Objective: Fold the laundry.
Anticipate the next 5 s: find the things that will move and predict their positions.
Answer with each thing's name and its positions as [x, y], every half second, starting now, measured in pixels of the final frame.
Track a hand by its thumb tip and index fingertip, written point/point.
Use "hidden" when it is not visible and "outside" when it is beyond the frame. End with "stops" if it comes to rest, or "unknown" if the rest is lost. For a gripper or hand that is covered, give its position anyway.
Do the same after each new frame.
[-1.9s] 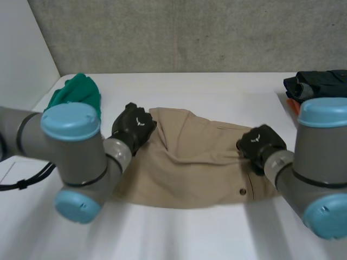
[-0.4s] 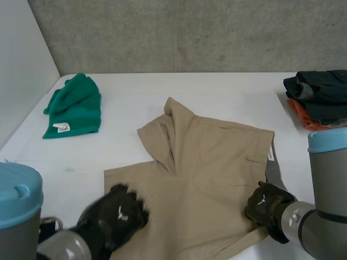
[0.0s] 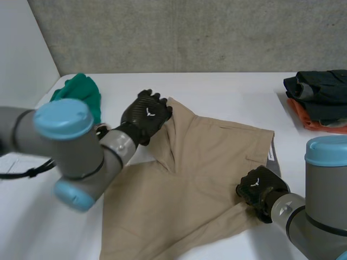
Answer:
khaki shorts: [188, 184] [187, 183] [184, 181] [186, 179] [187, 175] [192, 195] [200, 148] [201, 150] [208, 154] [228, 162] [208, 164]
left robot hand: [147, 142]/[171, 110] [153, 138]/[166, 122] [129, 140]/[137, 128] [117, 202]/[137, 164] [120, 249]/[139, 226] [130, 259]/[142, 251] [162, 109]/[169, 93] [159, 131]/[173, 96] [156, 146]/[174, 94] [152, 133]/[169, 76] [158, 107]/[173, 44]
right robot hand: [247, 204]/[238, 192] [248, 203]/[240, 191] [246, 198]/[236, 186] [246, 190]/[237, 173] [247, 184]/[239, 165] [262, 232]/[254, 221] [258, 129]/[253, 114] [266, 163]/[259, 136] [282, 183]/[274, 150] [307, 151]/[297, 129] [235, 142]/[221, 89]

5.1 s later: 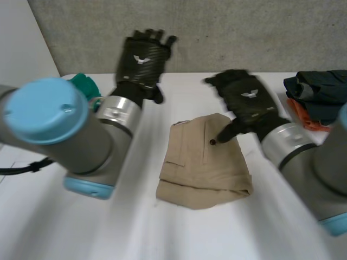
khaki shorts: [204, 165] [204, 167] [204, 167] [205, 161] [234, 117] [326, 46] [330, 82] [326, 90] [324, 94] stops
green towel: [75, 109] [75, 109] [75, 109] [75, 109] hidden [75, 109] [75, 109] [75, 109] [75, 109] [75, 109] [77, 102]
dark folded trousers: [323, 94] [323, 94] [323, 94] [323, 94] [323, 94] [324, 96] [325, 104] [325, 107] stops
left robot hand: [159, 101]/[174, 38] [184, 179]/[202, 134] [190, 131]/[218, 78] [216, 144]/[264, 88] [213, 132]/[266, 73] [215, 120]/[269, 51] [207, 117]/[254, 54] [163, 65]/[189, 20] [81, 76]/[97, 37] [67, 110]/[81, 77] [77, 94]/[84, 72]
right robot hand: [220, 140]/[205, 81] [236, 178]/[224, 136] [241, 180]/[220, 127] [216, 192]/[201, 147] [243, 128]/[234, 106] [343, 37]/[340, 21] outside outside [256, 141]/[233, 90] [256, 169]/[233, 121] [256, 178]/[233, 130]

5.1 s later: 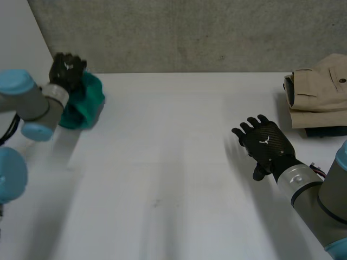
green towel: [78, 101] [109, 119] [140, 138] [171, 156] [183, 124] [184, 93] [177, 60] [173, 93] [170, 127] [170, 140] [183, 129]
left robot hand: [79, 90]/[84, 69] [98, 103]/[106, 84] [117, 116]/[127, 98] [137, 129]/[149, 113] [115, 91]/[124, 69] [103, 85]/[110, 62] [100, 81]/[106, 60] [108, 120]/[120, 100] [116, 158]/[133, 139] [123, 172]/[140, 157] [103, 111]/[113, 92]
right robot hand: [256, 178]/[233, 130] [238, 181]/[219, 141] [220, 184]/[205, 153] [202, 187]/[190, 164] [257, 111]/[246, 89] [256, 81]/[247, 61] [249, 75]/[235, 47] [253, 123]/[238, 86] [258, 171]/[241, 126] [260, 190]/[242, 141] [233, 190]/[229, 146]

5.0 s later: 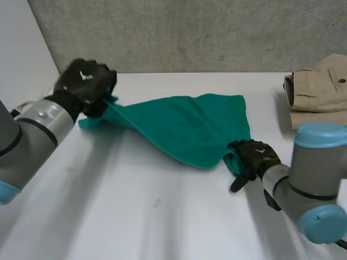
green towel: [183, 129] [168, 97] [184, 126] [168, 23] [173, 135] [175, 164] [173, 151] [173, 151] [172, 152] [245, 162] [204, 161]
left robot hand: [103, 111]/[113, 92] [44, 80]/[47, 60] [72, 91]/[77, 70] [47, 22]/[50, 4] [69, 162]/[81, 140] [72, 169]/[87, 148] [91, 126]/[100, 102] [88, 116]/[100, 60] [107, 142]/[121, 88] [102, 139]/[117, 82] [106, 131]/[122, 72]
right robot hand: [233, 190]/[229, 146] [298, 89]/[291, 70] [282, 91]/[272, 77] [290, 23]/[288, 4] [266, 147]/[256, 133] [266, 148]/[257, 137] [246, 118]/[237, 99] [283, 141]/[266, 103] [279, 146]/[269, 130] outside [152, 164]/[139, 144]

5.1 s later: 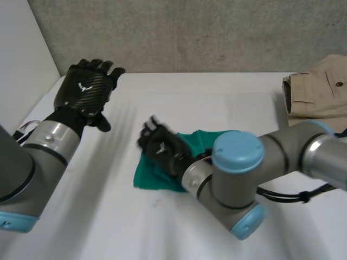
left robot hand: [107, 129]/[124, 70] [166, 150]/[191, 96] [140, 133]/[155, 75] [87, 123]/[94, 60] [135, 150]/[152, 91] [160, 163]/[179, 117] [163, 162]/[180, 119] [160, 157]/[177, 115] [156, 150]/[171, 109] [160, 161]/[177, 119] [157, 167]/[174, 125]
right robot hand: [152, 164]/[139, 144] [251, 175]/[235, 128] [236, 154]/[223, 126] [124, 170]/[108, 157] [195, 178]/[175, 138] [232, 193]/[215, 150] [237, 194]/[222, 156] [242, 194]/[227, 158] [245, 192]/[230, 158] [249, 189]/[235, 159] [238, 184]/[223, 156]

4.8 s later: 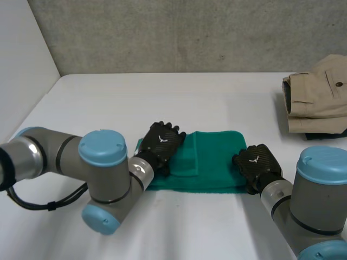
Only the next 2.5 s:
green towel: [192, 161] [198, 162] [204, 164] [202, 168] [199, 171] [199, 172]
left robot hand: [165, 174]/[184, 134] [143, 155]/[158, 112] [121, 136]/[132, 89] [141, 155]/[154, 108] [161, 174]/[176, 126] [200, 146]/[234, 96]
right robot hand: [249, 190]/[234, 160] [221, 175]/[207, 150] [192, 160]/[180, 141] [214, 168]/[198, 138] [235, 177]/[217, 135] [220, 206]/[197, 159]

